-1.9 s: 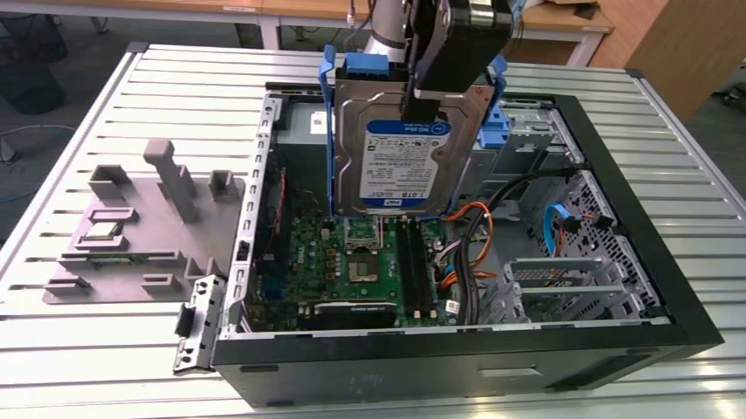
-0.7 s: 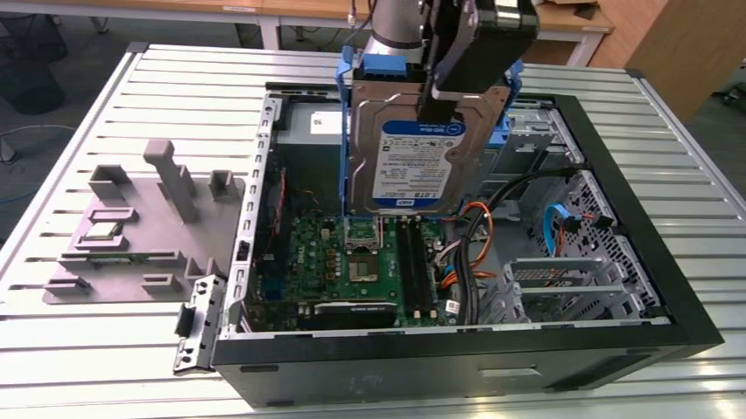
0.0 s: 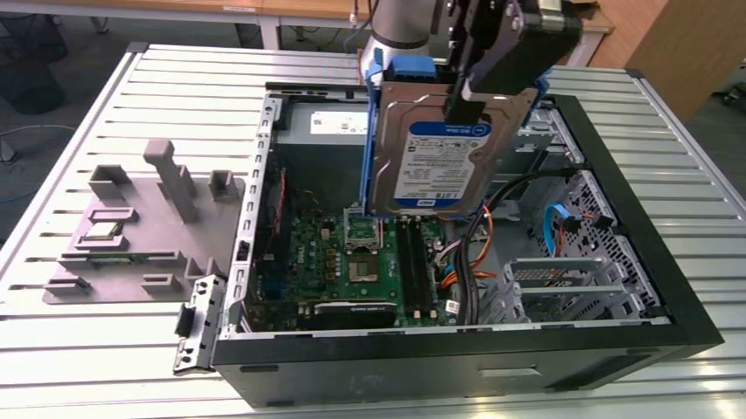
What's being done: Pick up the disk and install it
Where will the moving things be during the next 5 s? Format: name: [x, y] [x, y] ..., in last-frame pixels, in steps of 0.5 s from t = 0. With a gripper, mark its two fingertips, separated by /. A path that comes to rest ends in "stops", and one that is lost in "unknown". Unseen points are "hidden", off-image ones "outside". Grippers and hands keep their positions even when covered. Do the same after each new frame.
hard disk in blue caddy: [444, 143] [465, 144] [479, 145] [483, 148] [486, 155] [491, 165] [494, 176] [501, 184] [511, 187] [530, 188] [550, 188]
gripper: [452, 97]/[459, 120] [472, 97]/[479, 121] [485, 97]/[493, 121] [487, 99]/[495, 123] [490, 106]/[499, 131] [494, 117]/[503, 143] [499, 128]/[508, 156] [503, 138]/[513, 166] [516, 141]/[527, 169] [543, 142]/[555, 171] [572, 142]/[586, 171]

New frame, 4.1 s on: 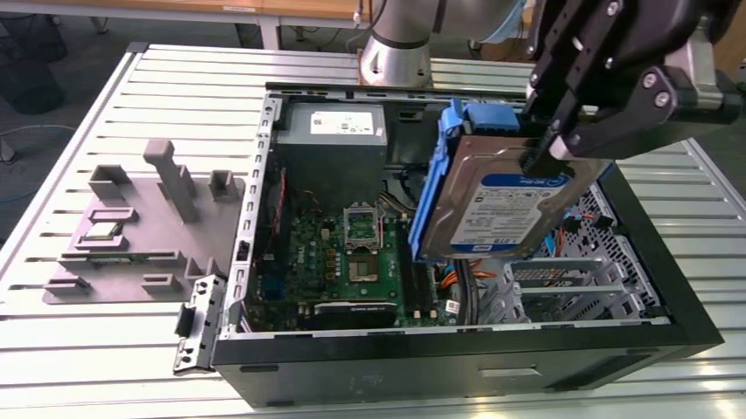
hard disk in blue caddy: [513, 187] [534, 188] [555, 188] [575, 189] [596, 190] [609, 190] [621, 191] [632, 192] [636, 193] [633, 199] [627, 207]
gripper: [521, 141]/[532, 170] [548, 142]/[561, 171] [578, 143]/[592, 171] [603, 143]/[619, 171] [623, 143]/[640, 171] [634, 144]/[652, 172] [648, 144]/[667, 172] [665, 147]/[685, 174] [670, 148]/[690, 175] [669, 153]/[689, 181] [662, 163]/[681, 191]

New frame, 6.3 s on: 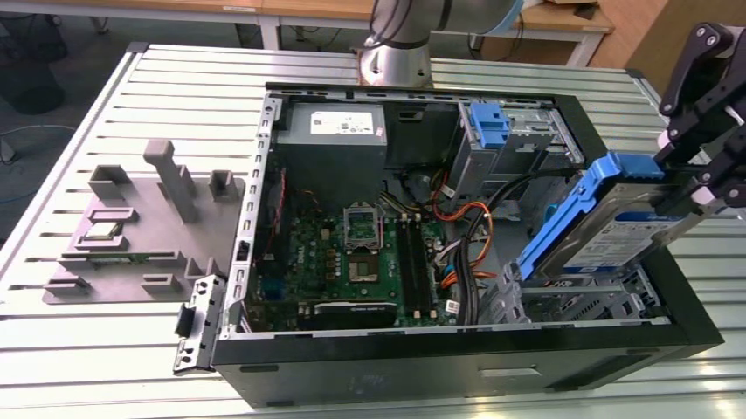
hard disk in blue caddy: [617, 220] [614, 223] [612, 224] [612, 225] [612, 226] [611, 227] [608, 230] [604, 235] [600, 240] [596, 244] [592, 248]
gripper: [650, 180]/[668, 207] [648, 183]/[664, 210] [645, 186]/[661, 213] [645, 186]/[661, 213] [645, 187]/[662, 214] [644, 189]/[661, 216] [641, 193]/[656, 220] [635, 199]/[650, 226] [629, 206]/[643, 233] [622, 213]/[636, 239] [617, 220]/[630, 246]

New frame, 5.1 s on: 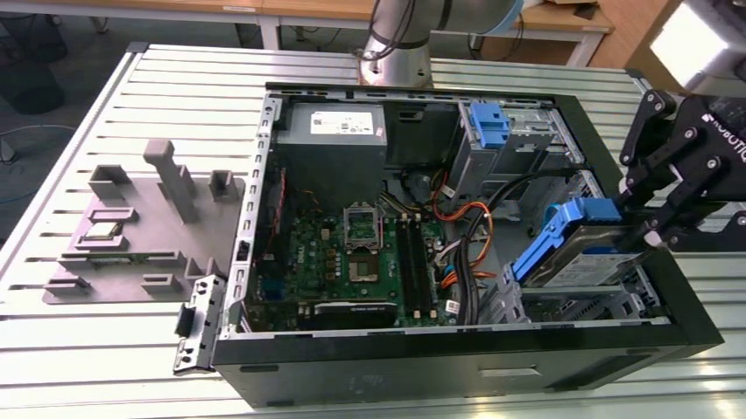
hard disk in blue caddy: [591, 249] [587, 253] [584, 257] [580, 261] [577, 264] [568, 271] [551, 287] stops
gripper: [615, 221]/[629, 247] [610, 227]/[623, 253] [605, 233]/[617, 259] [599, 239]/[611, 264] [595, 244]/[606, 269] [594, 245]/[606, 270] [593, 241]/[607, 273] [591, 238]/[609, 276] [587, 237]/[604, 274] [584, 236]/[600, 273] [579, 233]/[595, 270]

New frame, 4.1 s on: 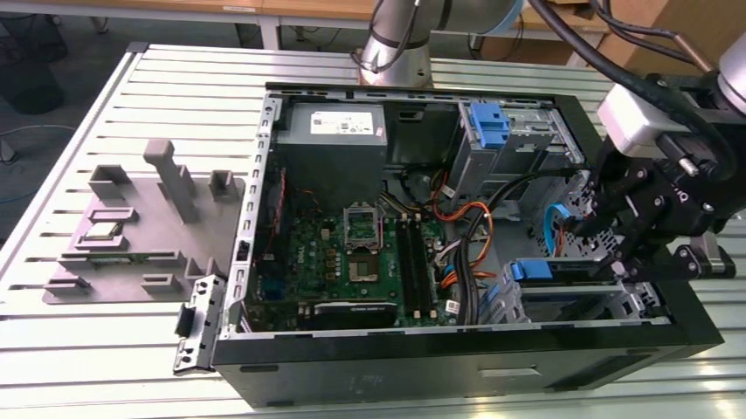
gripper: [587, 237]/[604, 274] [583, 236]/[599, 272] [579, 232]/[595, 268] [576, 230]/[592, 266] [576, 230]/[592, 266] [578, 228]/[594, 264] [578, 224]/[594, 260] [575, 218]/[590, 252] [574, 215]/[589, 249] [573, 211]/[588, 245] [573, 209]/[587, 242]

